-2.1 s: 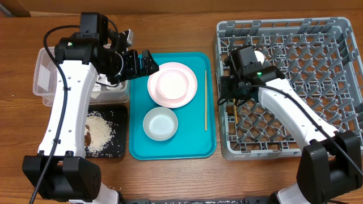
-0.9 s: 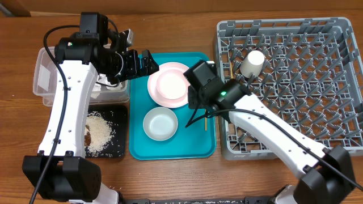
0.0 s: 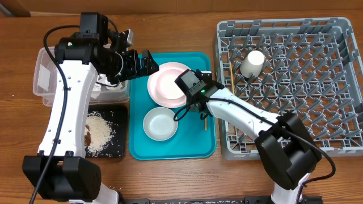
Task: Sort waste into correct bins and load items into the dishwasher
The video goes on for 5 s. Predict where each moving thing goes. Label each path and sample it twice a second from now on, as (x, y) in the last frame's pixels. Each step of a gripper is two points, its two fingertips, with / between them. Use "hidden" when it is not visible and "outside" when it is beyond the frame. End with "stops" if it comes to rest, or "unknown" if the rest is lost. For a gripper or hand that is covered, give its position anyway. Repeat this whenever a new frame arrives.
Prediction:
wooden chopstick: (206, 100) (206, 100) (206, 100) (206, 100) (204, 100) (203, 100) (204, 95) (217, 87) (229, 87) (233, 90) (233, 92)
robot's right gripper: (198, 102)/(207, 102) (204, 98)/(214, 99) (203, 99)/(212, 99) (201, 102)/(209, 102) (201, 104)/(207, 104) (204, 105)/(205, 105) (204, 101)/(204, 101) (211, 88)/(211, 88) (232, 85)/(232, 84) (229, 85)/(235, 84) (218, 83)/(225, 82)

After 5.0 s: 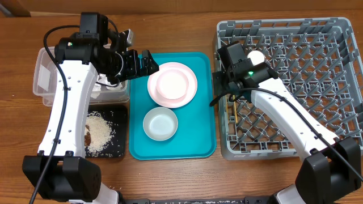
pale grey bowl: (160, 124) (160, 124) (160, 124) (160, 124) (160, 124) (160, 123) (163, 123) (168, 122) (173, 122) (173, 121) hidden
robot's left gripper: (133, 75)/(158, 68) (133, 75)/(158, 68) (124, 72)/(148, 63) (82, 79)/(101, 60) stops
robot's right gripper: (218, 83)/(225, 82) (181, 102)/(187, 100) (164, 117)/(171, 114) (147, 125)/(156, 119) (143, 138)/(152, 133) (145, 139)/(151, 135) (150, 137)/(156, 133) (156, 133)/(163, 130) (168, 128)/(175, 125) (163, 125)/(177, 120) (160, 125)/(183, 115)

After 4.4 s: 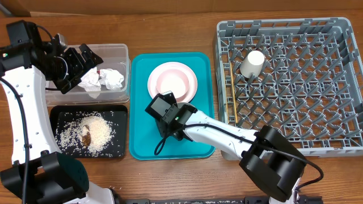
pale grey bowl: (173, 121) hidden hidden hidden hidden hidden hidden hidden (189, 114) hidden hidden
robot's right gripper: (164, 125)/(176, 121) (158, 125)/(183, 116) (169, 120)/(174, 118) (170, 121)/(175, 119) (169, 121)/(175, 118) (168, 120)/(175, 118) (170, 121)/(176, 119) (170, 121)/(176, 119) (179, 122)/(179, 122) (196, 92)/(196, 92) (244, 69)/(244, 69)

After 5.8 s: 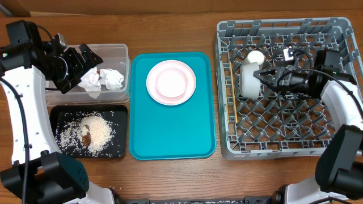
pale grey bowl: (250, 80) (258, 86) (261, 94) (261, 94) (261, 94) (261, 94) (261, 96) stops
robot's right gripper: (254, 75)/(254, 75) (267, 76)/(268, 77) (292, 73)/(295, 80) (267, 80)/(267, 80) (269, 91)/(269, 91) (268, 84)/(268, 84) (269, 94)/(269, 94) (257, 82)/(260, 83) (196, 74)/(207, 74) (178, 84)/(191, 80) (175, 80)/(190, 75)

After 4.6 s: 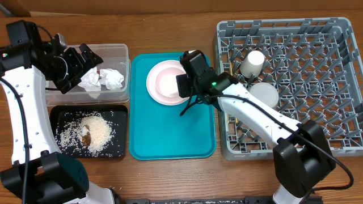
pink bowl: (171, 82) (171, 82) (171, 82) (171, 82) (171, 82) (171, 82) (172, 82) (175, 81) (184, 76) (224, 57) (278, 48)
robot's right gripper: (179, 83)/(191, 80) (171, 81)/(187, 76) (162, 92)/(176, 84) (156, 90)/(168, 82) (150, 93)/(161, 85) (158, 93)/(163, 89) (164, 94)/(168, 90) (166, 92)/(167, 91) (167, 85)/(168, 85) (215, 52)/(215, 52) (279, 44)/(279, 44)

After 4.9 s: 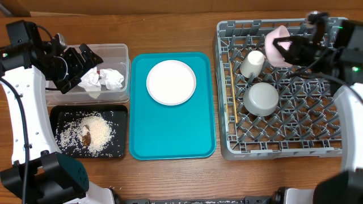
pink bowl: (278, 46) (277, 56) (279, 60) (282, 63) (284, 68) (288, 69) stops
robot's right gripper: (275, 41)/(275, 41) (283, 49)/(283, 49) (286, 53)/(286, 53) (296, 53)/(296, 55) (303, 55)/(303, 57) (314, 57)/(315, 60) (289, 50)/(289, 50) (298, 64)/(298, 64) (285, 55)/(298, 58) (276, 39)/(304, 46) (276, 39)/(304, 46)

